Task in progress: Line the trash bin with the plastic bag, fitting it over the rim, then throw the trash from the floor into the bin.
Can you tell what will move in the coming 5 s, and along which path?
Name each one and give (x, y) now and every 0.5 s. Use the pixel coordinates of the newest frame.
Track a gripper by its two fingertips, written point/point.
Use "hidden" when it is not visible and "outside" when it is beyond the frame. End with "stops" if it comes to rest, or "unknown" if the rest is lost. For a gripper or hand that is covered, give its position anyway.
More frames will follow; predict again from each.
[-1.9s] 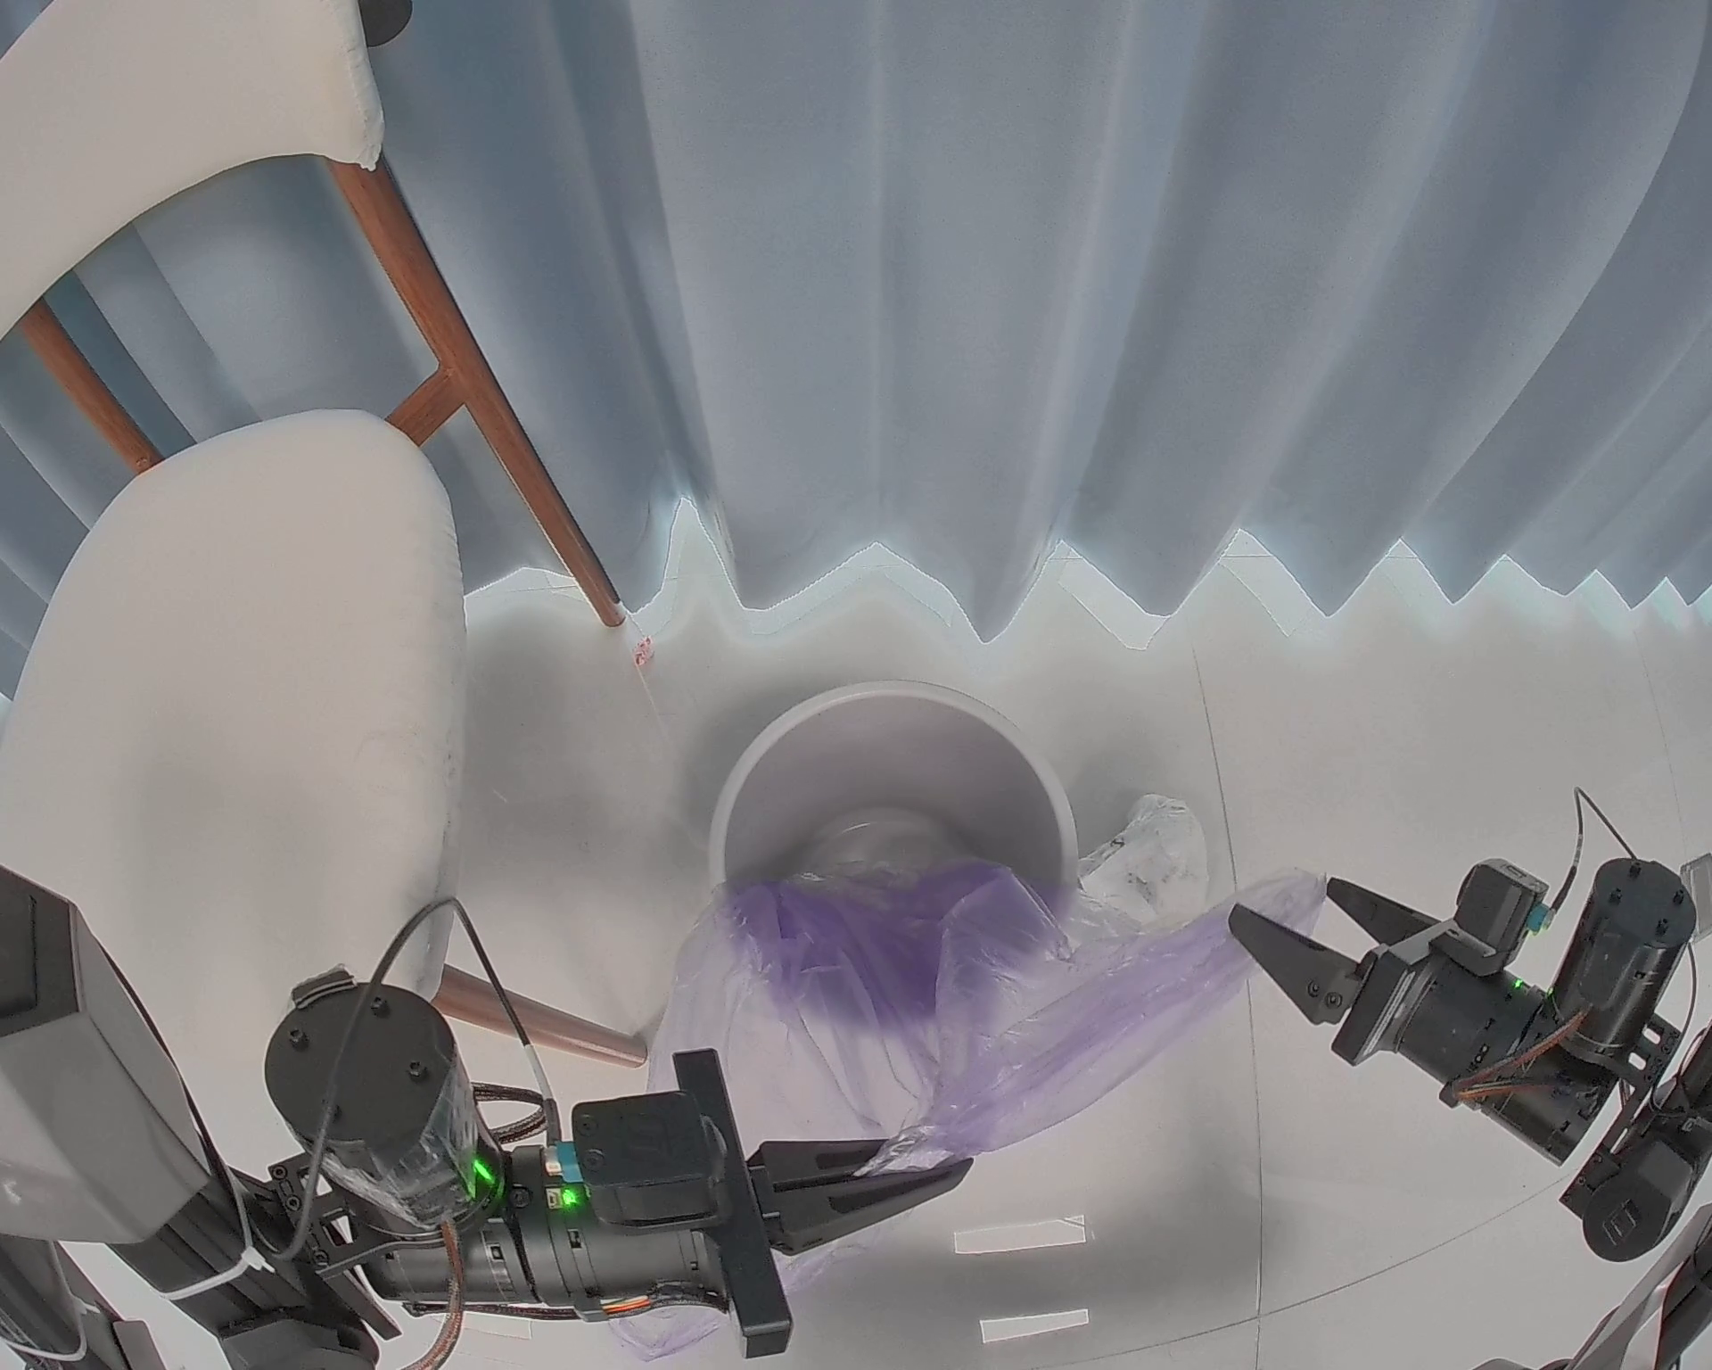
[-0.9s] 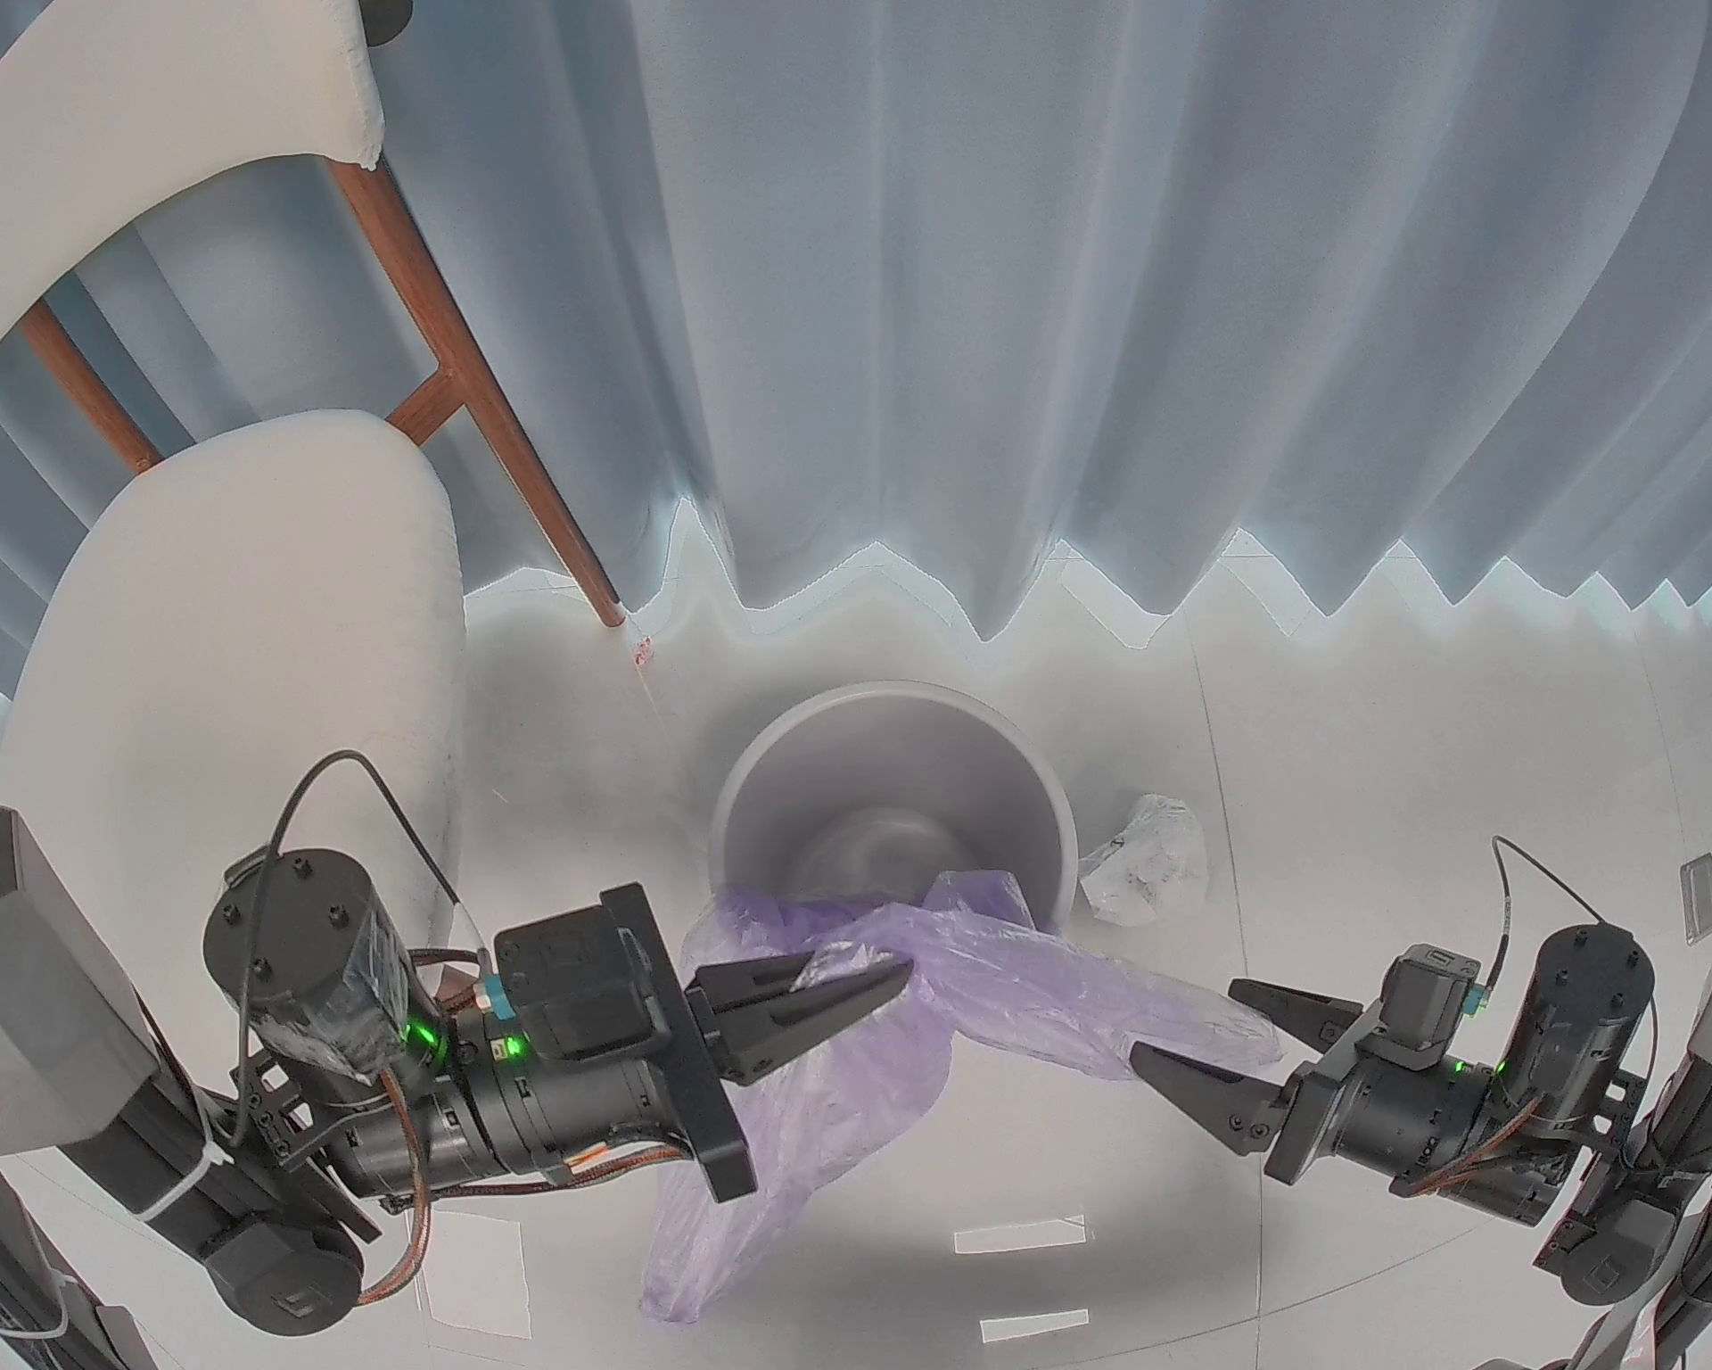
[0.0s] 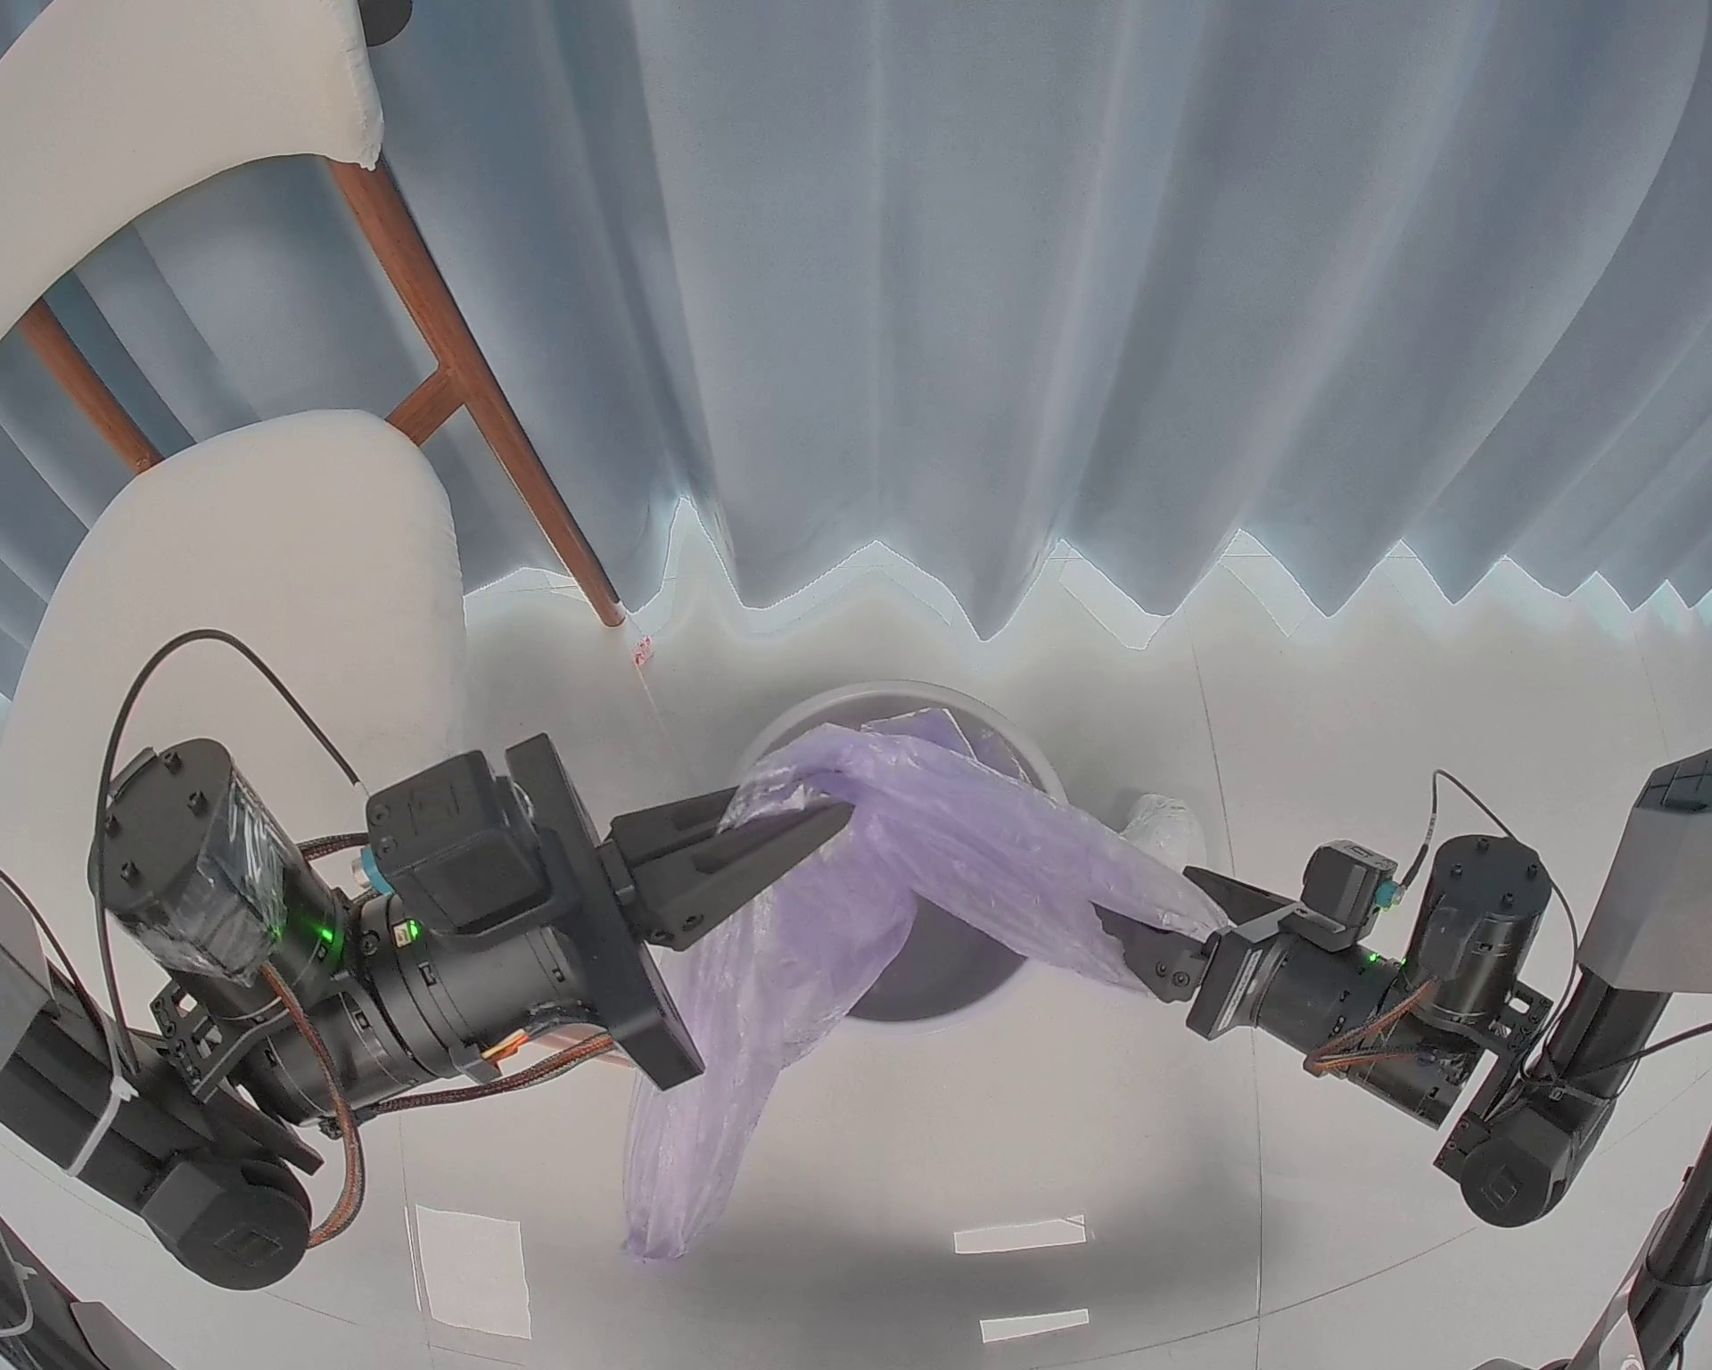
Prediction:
purple translucent plastic bag: (861, 915) (873, 916) (891, 968) (906, 985) (926, 985) (947, 985) (963, 985) (963, 985) (963, 985) (958, 997) (949, 1018)
round gray trash bin: (893, 854) (893, 854) (893, 854) (893, 854) (893, 854) (893, 854) (894, 856) (895, 871) (896, 885) (866, 912) (816, 947)
robot's left gripper: (834, 784)/(841, 795) (835, 796)/(842, 806) (834, 918)/(840, 927) (778, 848)/(904, 999) (722, 855)/(864, 975) (737, 1066)/(843, 1226) (739, 1101)/(844, 1258) (798, 1003)/(912, 1157) (755, 705)/(883, 835) (738, 683)/(883, 839) (788, 786)/(930, 938)
robot's right gripper: (1091, 912)/(1189, 887) (1152, 862)/(1160, 862) (1172, 798)/(1177, 798) (1180, 803)/(1186, 804) (1248, 748)/(1253, 749) (1238, 754)/(1243, 756) (1226, 765)/(1231, 767) (1201, 729)/(1206, 731) (1158, 679)/(1163, 682) (1155, 695)/(1160, 698) (1106, 712)/(1111, 714)

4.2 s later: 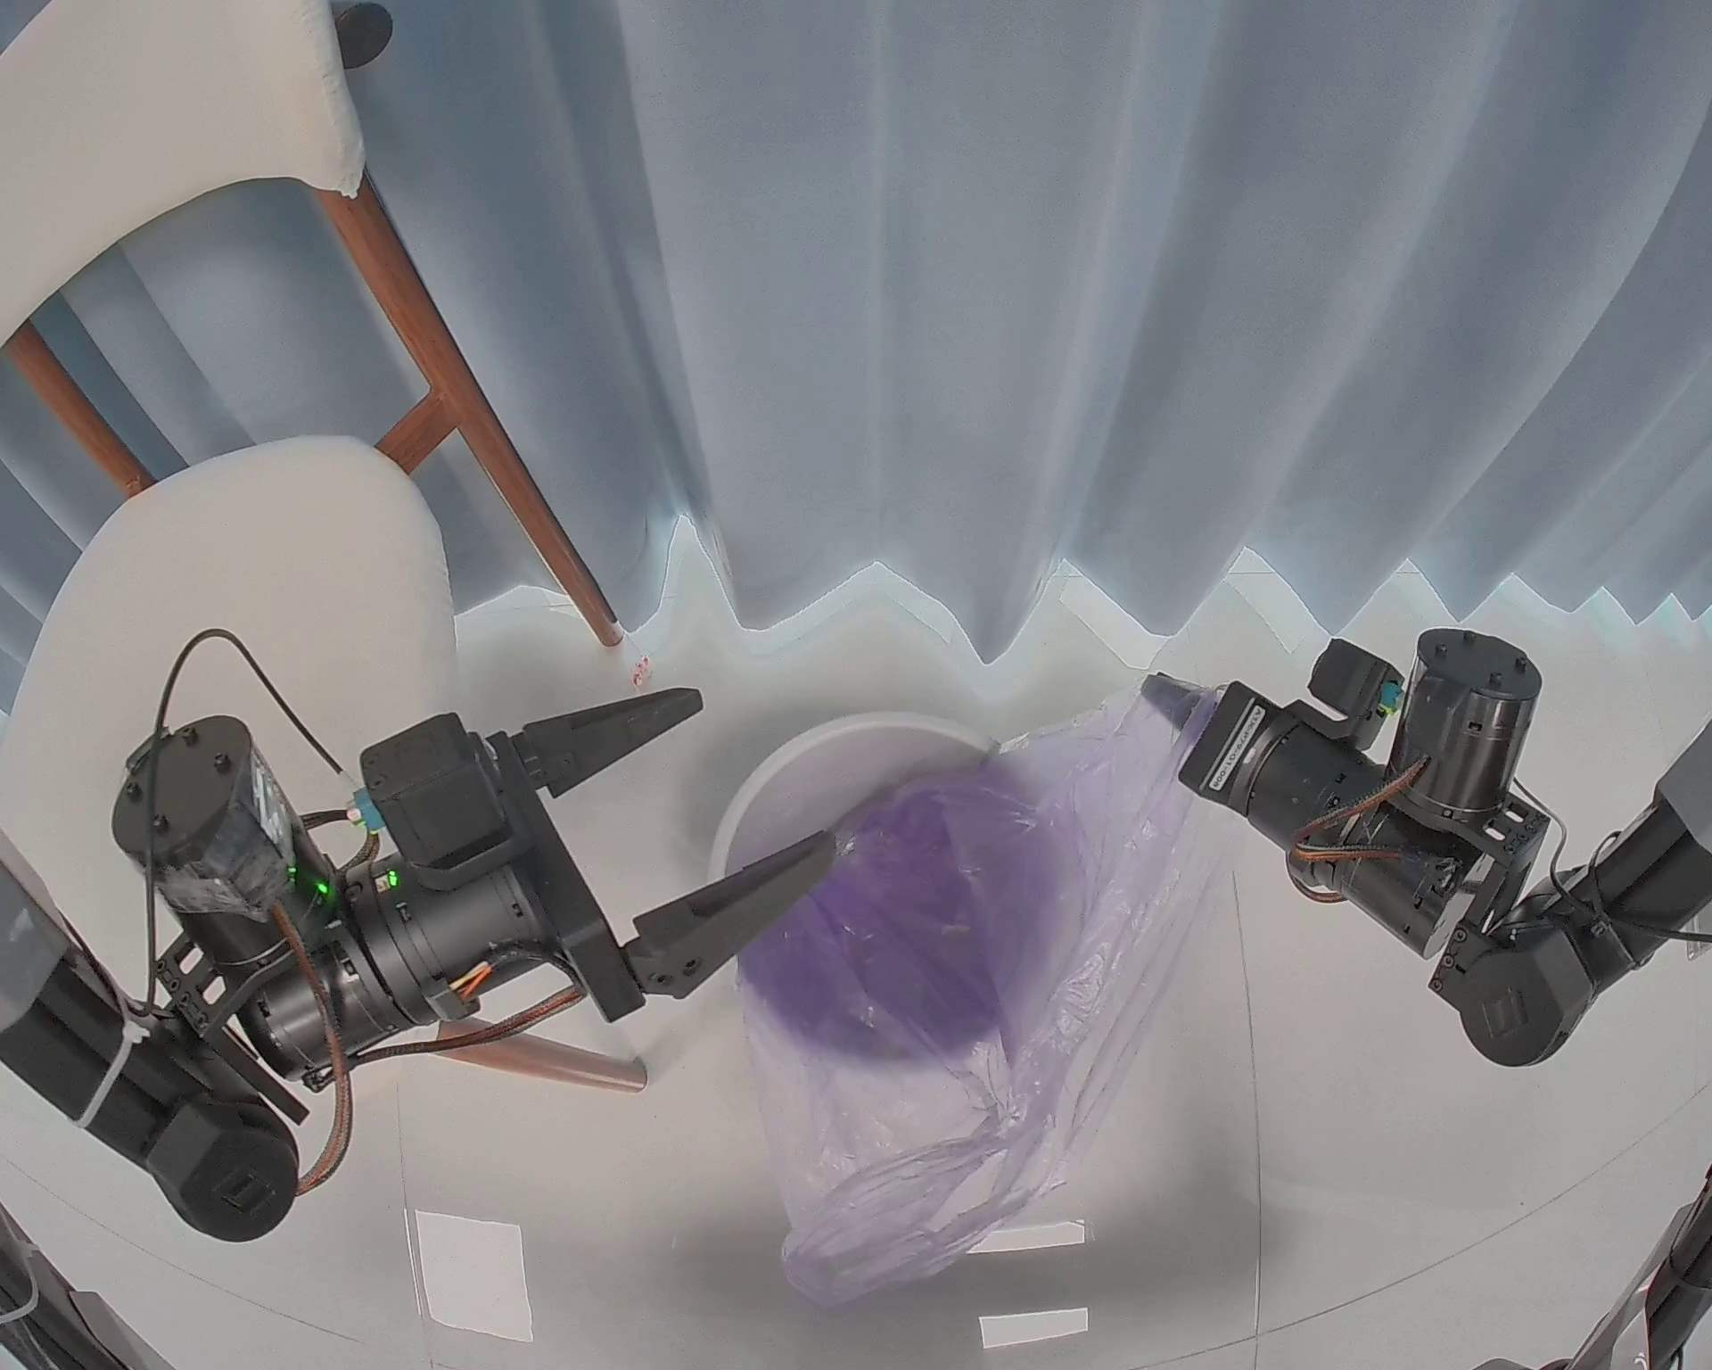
purple translucent plastic bag: (963, 985) (955, 1005) (946, 1026) (928, 1025) (907, 1019) (887, 1013) (867, 1000) (847, 986) (828, 971) (844, 908) (850, 893)
round gray trash bin: (896, 891) (846, 926) (796, 962) (774, 966) (758, 964) (742, 961) stops
robot's left gripper: (694, 702)/(821, 843) (776, 703)/(926, 853) (782, 797)/(924, 951) (748, 940)/(885, 1104) (788, 1099)/(902, 1258) (824, 1133)/(924, 1267) (867, 1133)/(873, 1140) (703, 827)/(711, 832) (651, 737)/(658, 741) (684, 577)/(691, 578) (710, 646)/(718, 646)
robot's right gripper: (1153, 693)/(1159, 696) (1143, 702)/(1148, 704) (1106, 702)/(1112, 705) (1064, 754)/(1071, 758) (1047, 756)/(1054, 759) (1043, 743)/(1049, 746) (1048, 718)/(1054, 721) (1063, 774)/(1070, 776) (1030, 776)/(1036, 778) (975, 709)/(981, 711) (993, 668)/(999, 670)

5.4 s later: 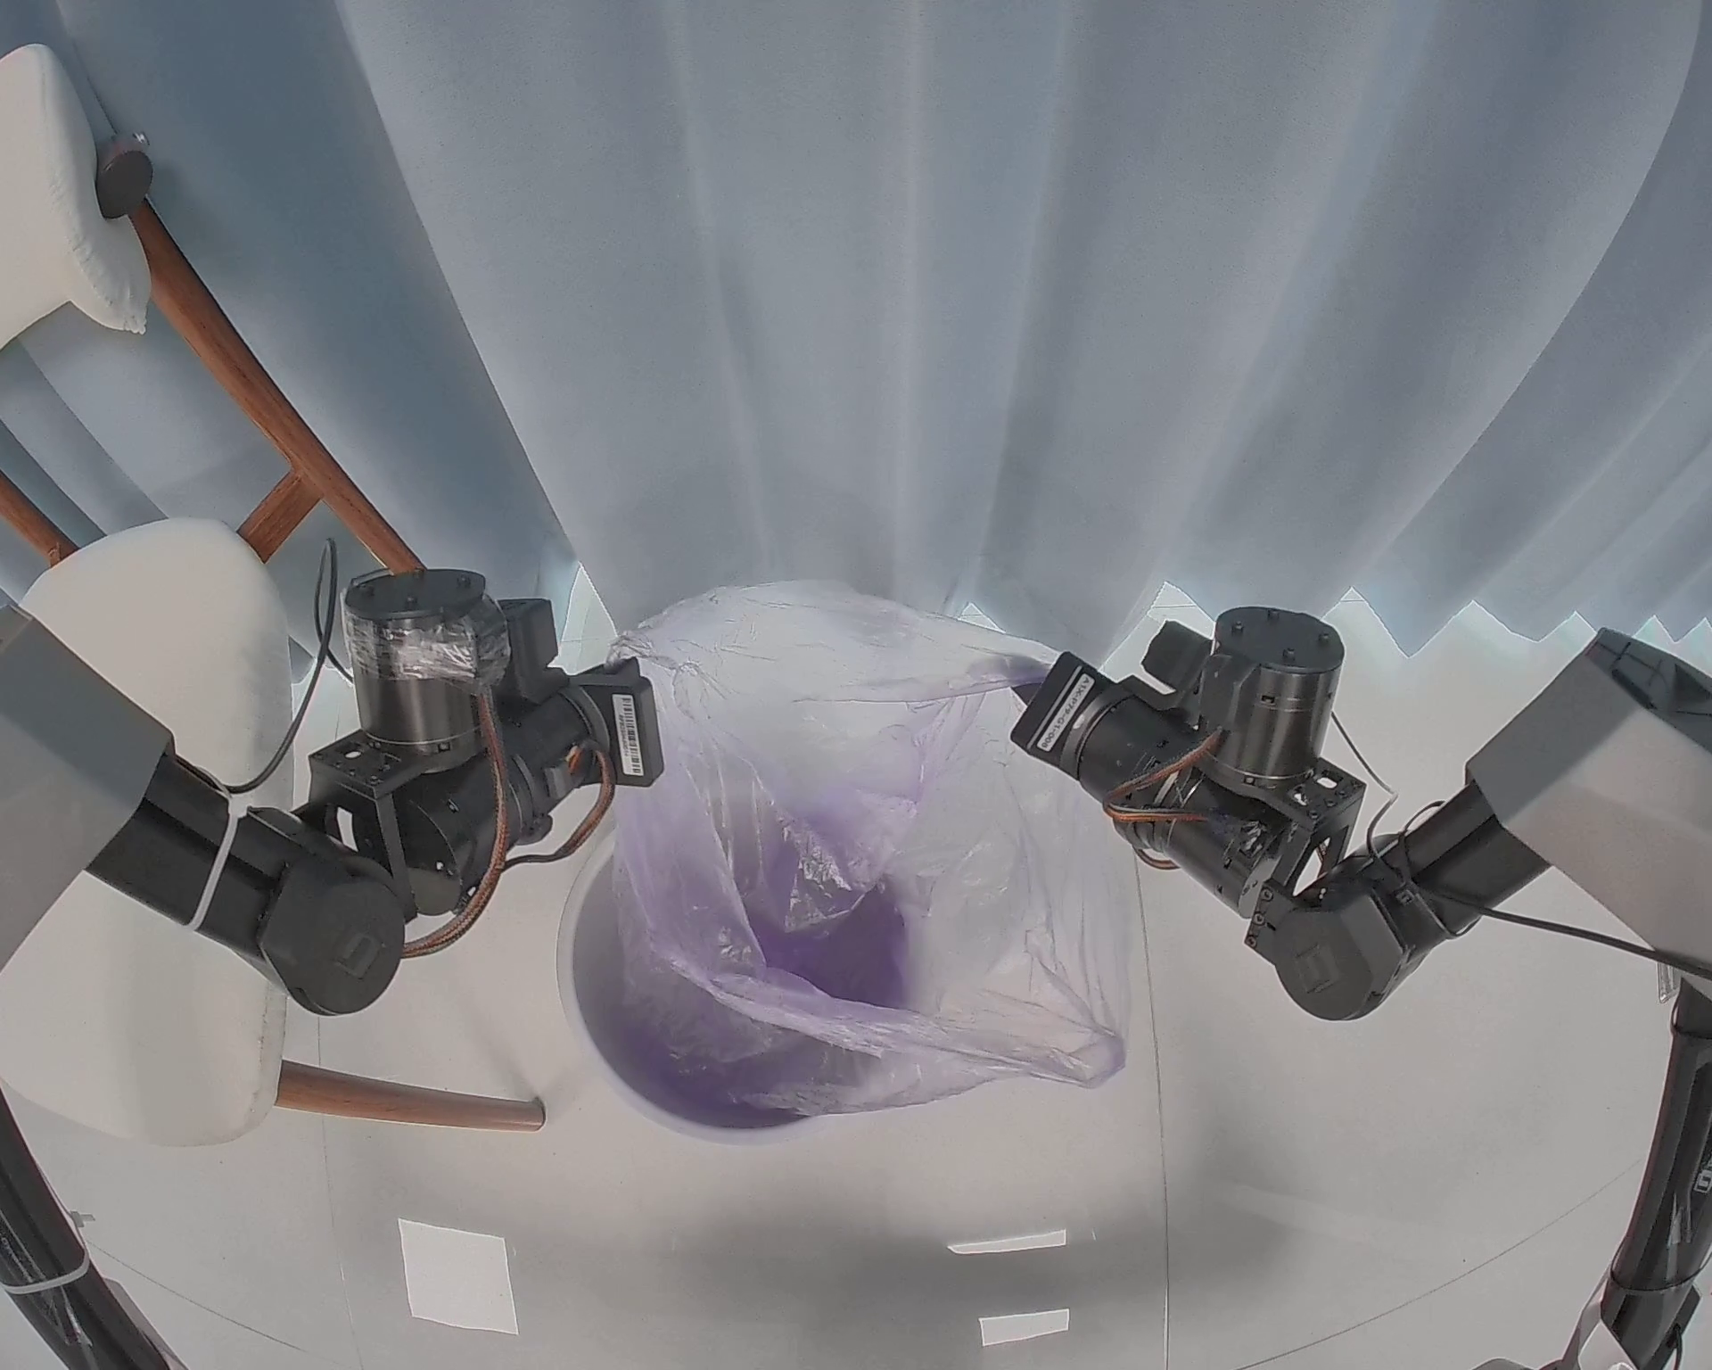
purple translucent plastic bag: (856, 856) (834, 856) (812, 856) (813, 846) (813, 846) (819, 824) (810, 826) (801, 828) stops
robot's left gripper: (624, 670)/(631, 671) (587, 650)/(594, 650) (562, 646)/(569, 646) (542, 632)/(549, 632) (542, 627)/(549, 627) (541, 626)/(548, 626) (515, 697)/(522, 697) (508, 748)/(514, 748) (515, 724)/(521, 723) (499, 753)/(505, 753) (476, 764)/(482, 764)
robot's right gripper: (1007, 670)/(1012, 674) (939, 632)/(1006, 669) (1018, 794)/(1104, 821) (1084, 870)/(1167, 869) (1013, 908)/(1096, 902) (1046, 767)/(1051, 768) (1018, 630)/(1023, 632) (1025, 686)/(1029, 688) (1015, 703)/(1051, 718) (1065, 777)/(1159, 786) (963, 752)/(1063, 750)

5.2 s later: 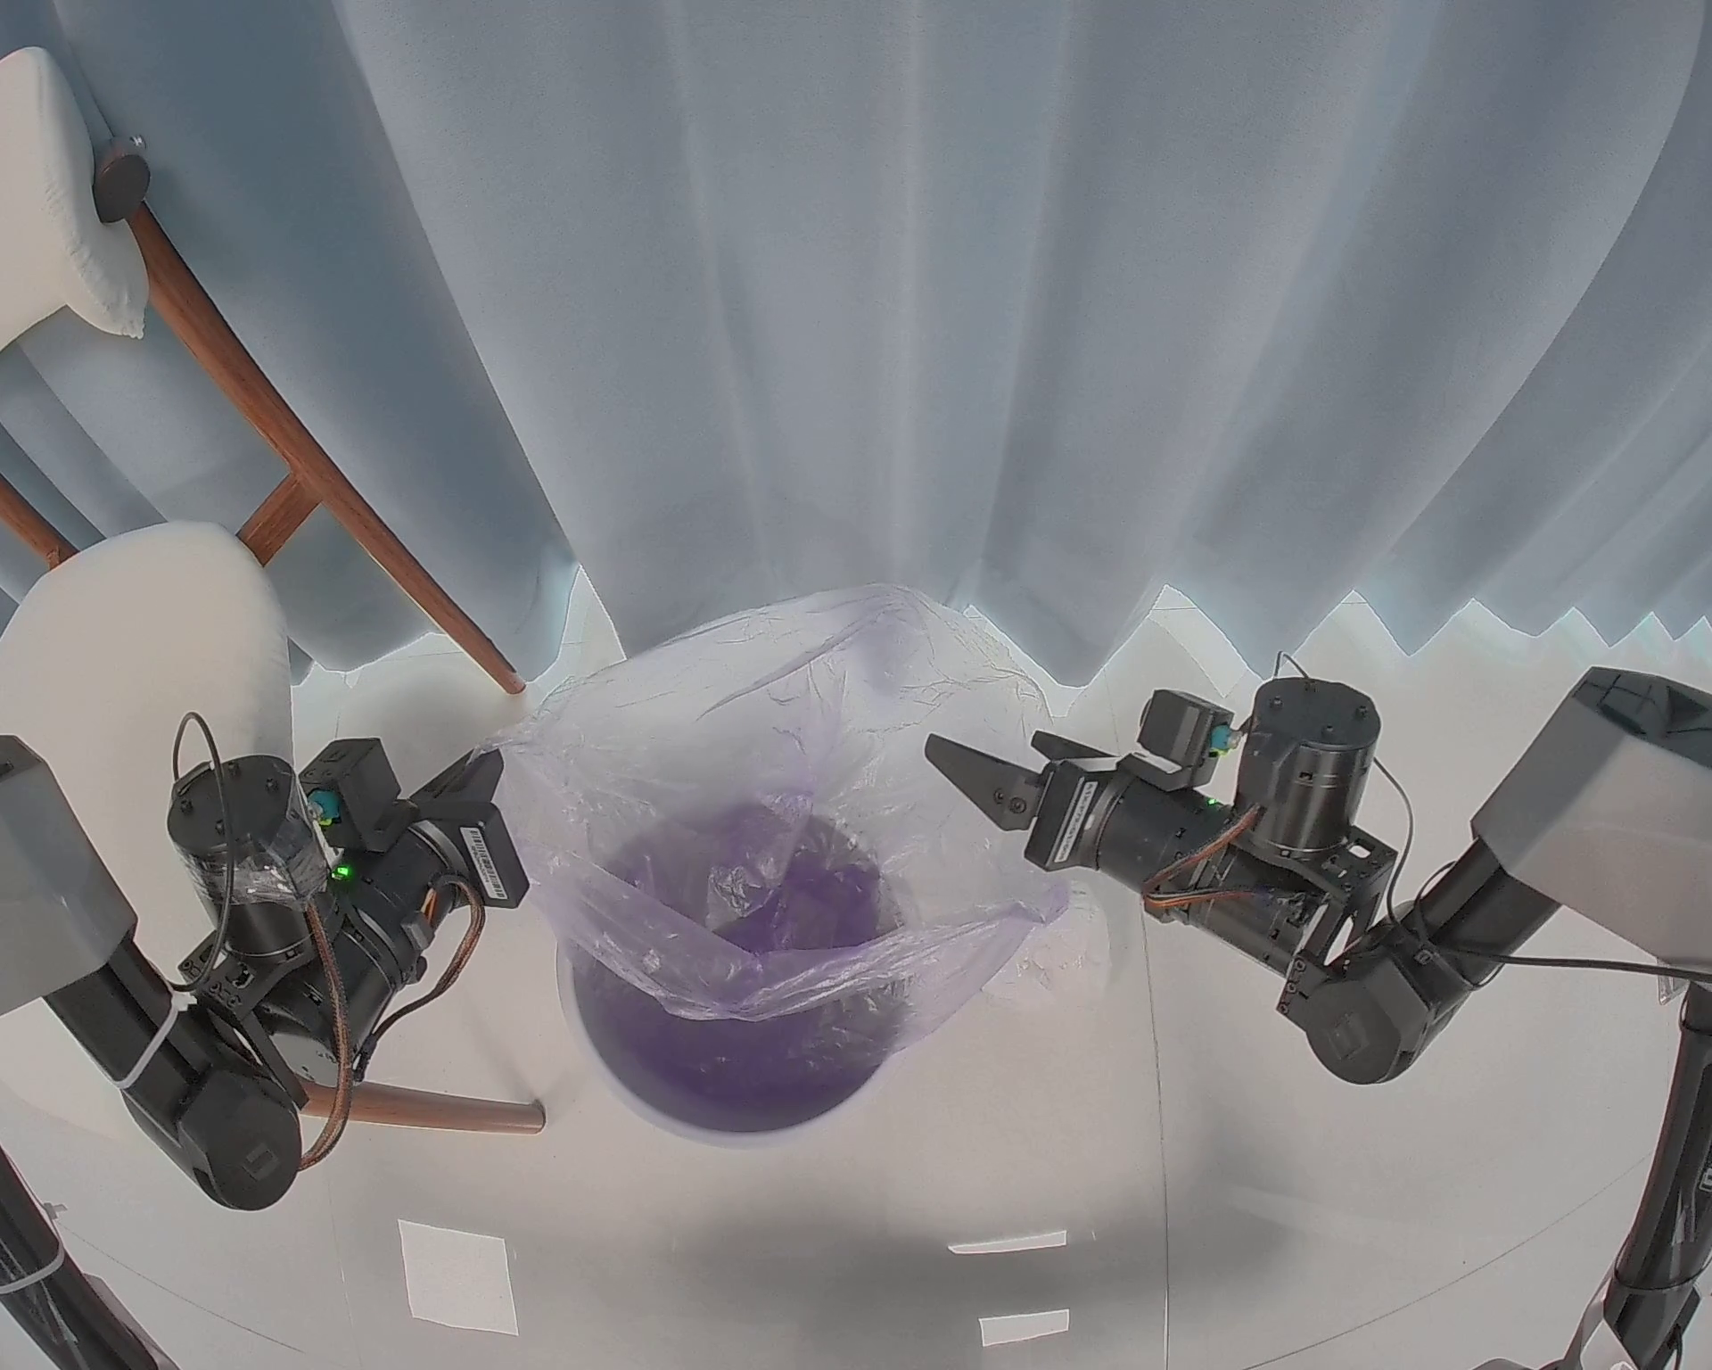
purple translucent plastic bag: (797, 835) (784, 848) (768, 854) (752, 870) (808, 843) (872, 904) (903, 936) (927, 948) (928, 945) (928, 945) (927, 927)
round gray trash bin: (738, 961) (738, 961) (738, 961) (733, 966) (789, 934) (848, 998) (861, 1025) (881, 1030) (885, 1030) (885, 1030) (884, 1014)
robot's left gripper: (487, 758)/(494, 758) (481, 749)/(510, 748) (387, 653)/(528, 641) (348, 582)/(501, 572) (343, 597)/(497, 590) (394, 659)/(554, 671) (454, 710)/(606, 713) (460, 626)/(603, 586) (501, 612)/(650, 565) (576, 548)/(670, 417) (573, 594)/(641, 500)
robot's right gripper: (937, 752)/(1039, 751) (887, 881)/(1003, 848) (844, 908)/(967, 871) (867, 897)/(900, 888) (939, 876)/(959, 871) (1001, 938)/(1020, 935) (1024, 995)/(1041, 993) (994, 1006)/(1106, 991) (1028, 937)/(1142, 924) (1066, 867)/(1173, 867) (1135, 784)/(1221, 803)

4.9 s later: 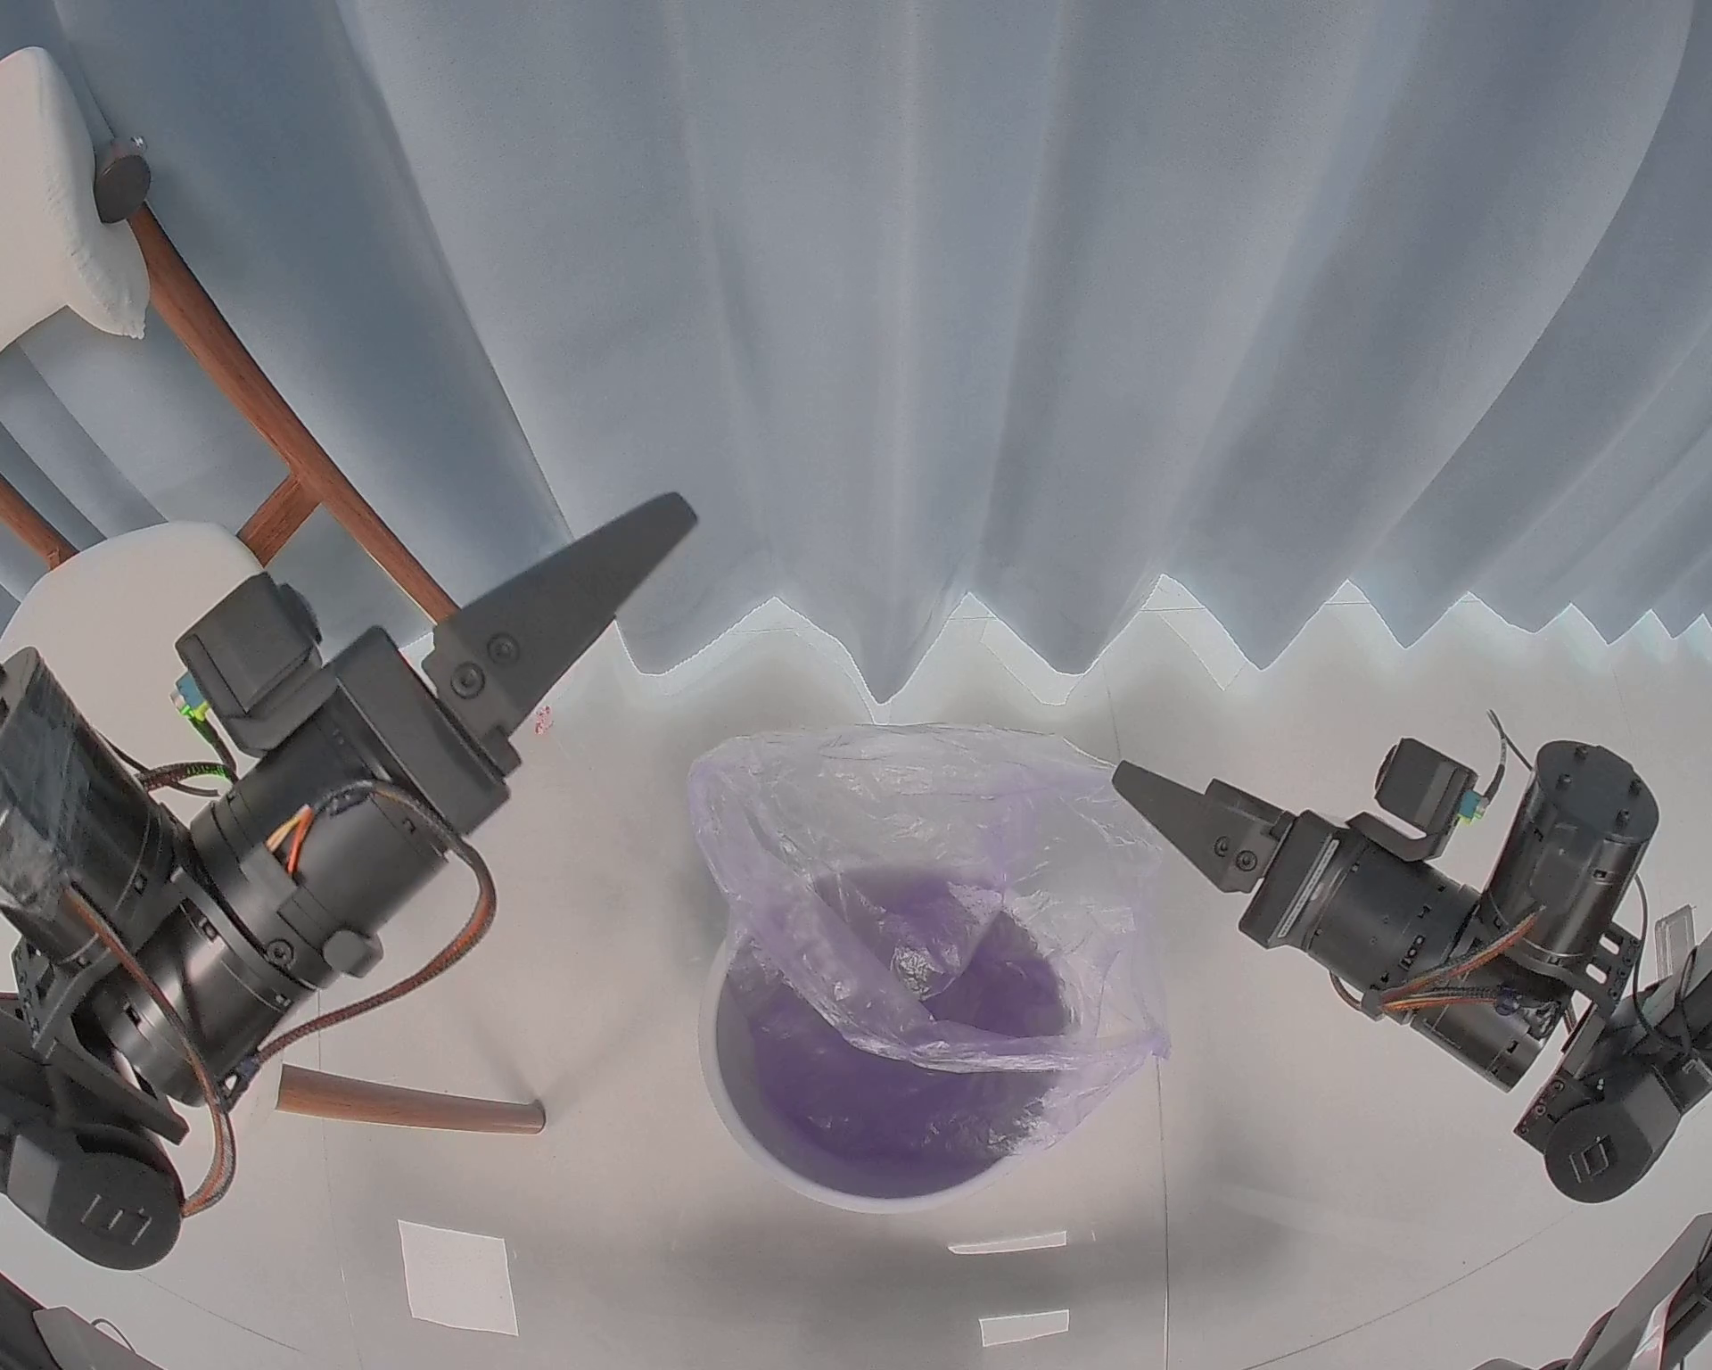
purple translucent plastic bag: (928, 945) (920, 856) (920, 832) (920, 808) (920, 803) (920, 803) (920, 803) (920, 807) (891, 830) (895, 828) (904, 840)
round gray trash bin: (885, 1030) (880, 947) (883, 918) (885, 889) (885, 883) (885, 883) (885, 883) (885, 883) (880, 883) (888, 883) (897, 888)
robot's left gripper: (599, 607)/(671, 514) (602, 685)/(678, 622) (667, 868)/(789, 871) (699, 866)/(834, 871) (727, 919)/(860, 894) (783, 935)/(892, 874) (822, 892)/(912, 822) (854, 886)/(858, 882) (708, 1100)/(713, 1098) (732, 1082)/(737, 1082) (741, 1132)/(746, 1131)
robot's right gripper: (1127, 785)/(1215, 803) (1132, 800)/(1218, 817) (1137, 814)/(1223, 827) (1137, 818)/(1222, 831) (1148, 785)/(1232, 802) (1179, 738)/(1262, 756) (1185, 735)/(1272, 741) (1187, 730)/(1277, 732) (1181, 735)/(1273, 735) (1065, 936)/(1178, 946) (956, 841)/(1082, 891)

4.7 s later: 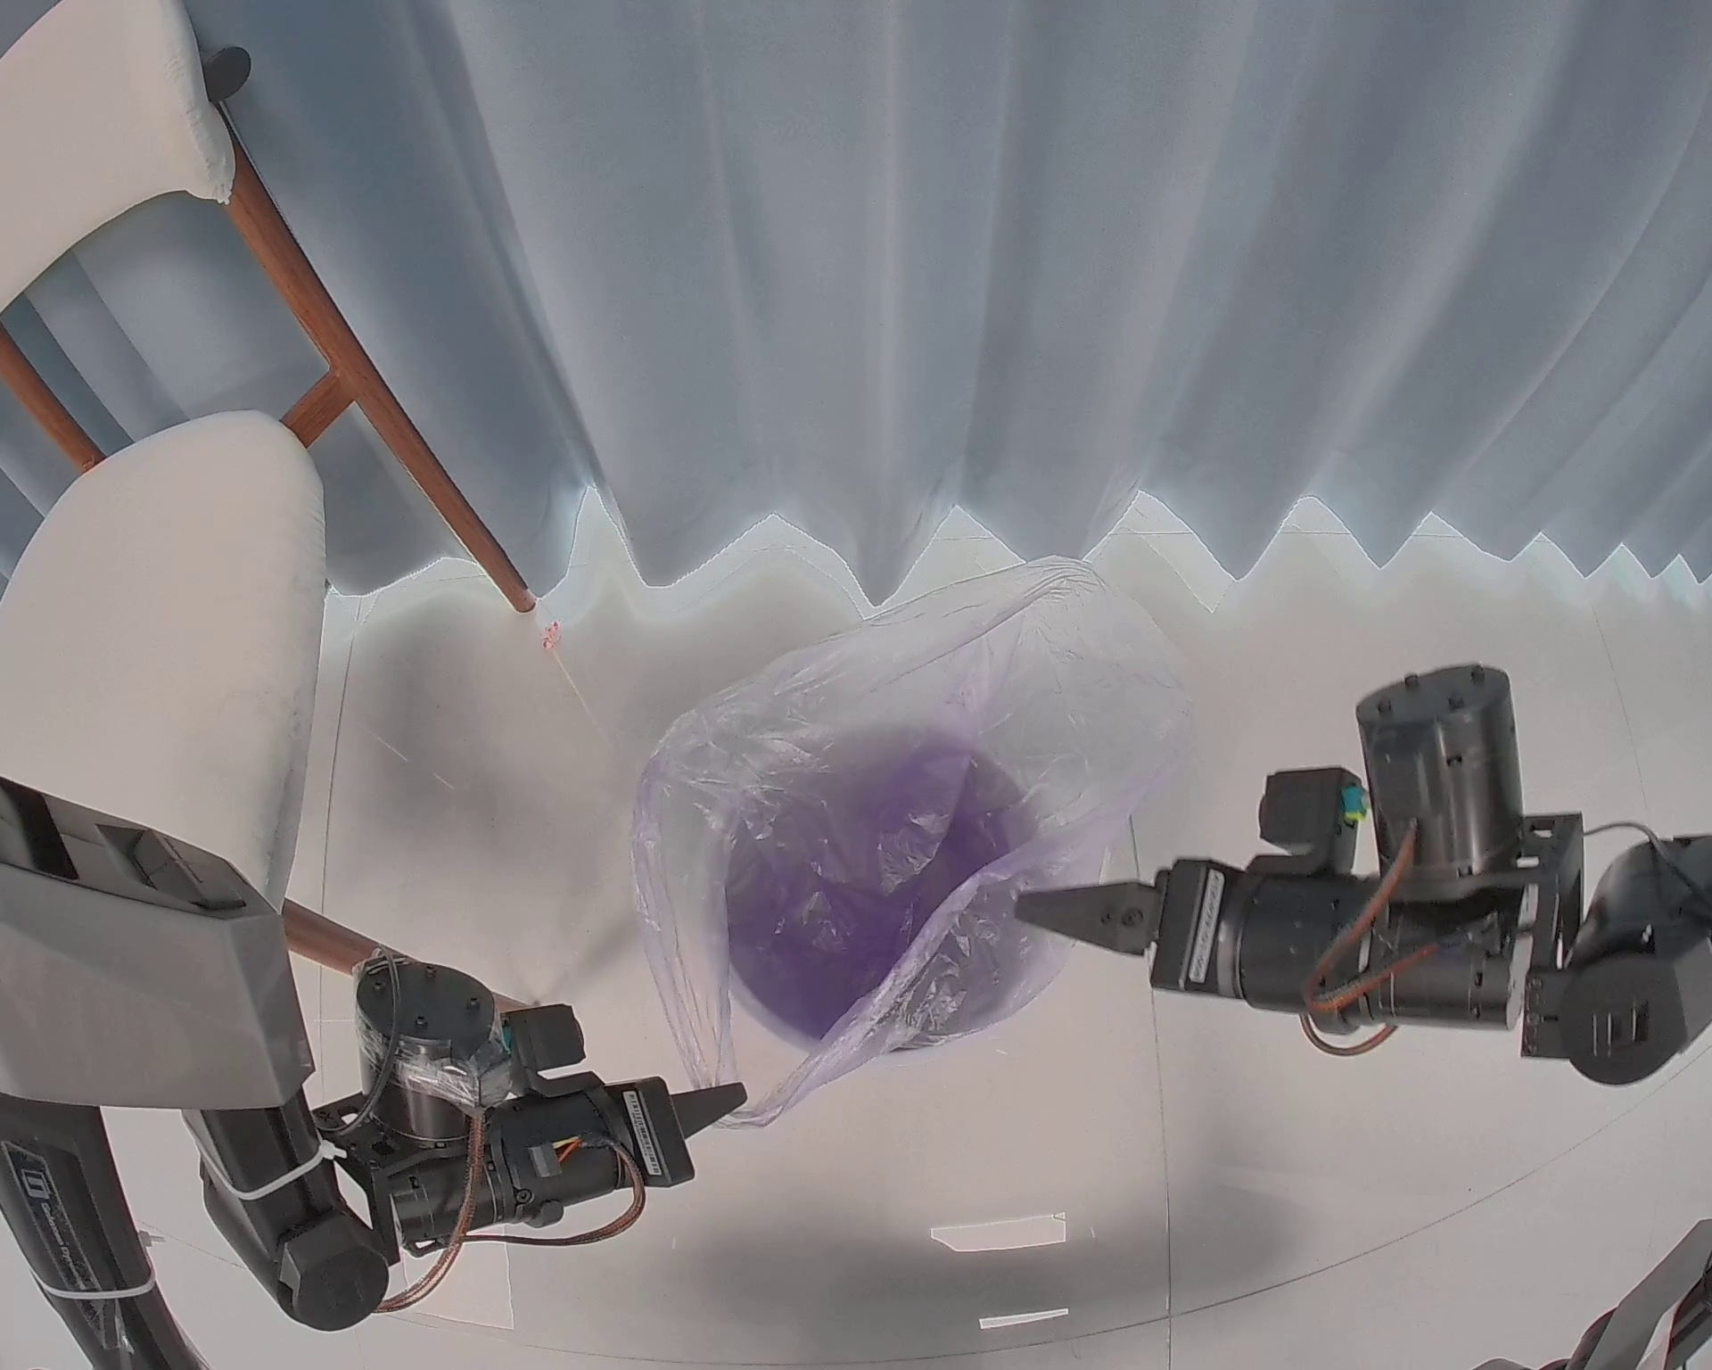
purple translucent plastic bag: (896, 827) (909, 848) (917, 886) (944, 918) (953, 939) stops
robot's left gripper: (734, 1095)/(739, 1095) (741, 1155)/(746, 1155) (733, 1174)/(738, 1174) (699, 1145)/(704, 1145) (686, 1120)/(691, 1120) (682, 1084)/(687, 1083) (633, 1132)/(739, 1121) (603, 1098)/(720, 1120) (646, 902)/(755, 970) (808, 867)/(919, 938) (883, 900)/(914, 919)
robot's right gripper: (1028, 912)/(1151, 938) (955, 846)/(1079, 897) (1053, 950)/(1060, 952) (1082, 1011)/(1089, 1012) (1057, 1041)/(1063, 1042) (1060, 1005)/(1065, 1006) (1021, 1068)/(1127, 1076) (1045, 1051)/(1143, 1040) (1167, 926)/(1234, 921) (1202, 893)/(1252, 896) (1198, 896)/(1245, 906)

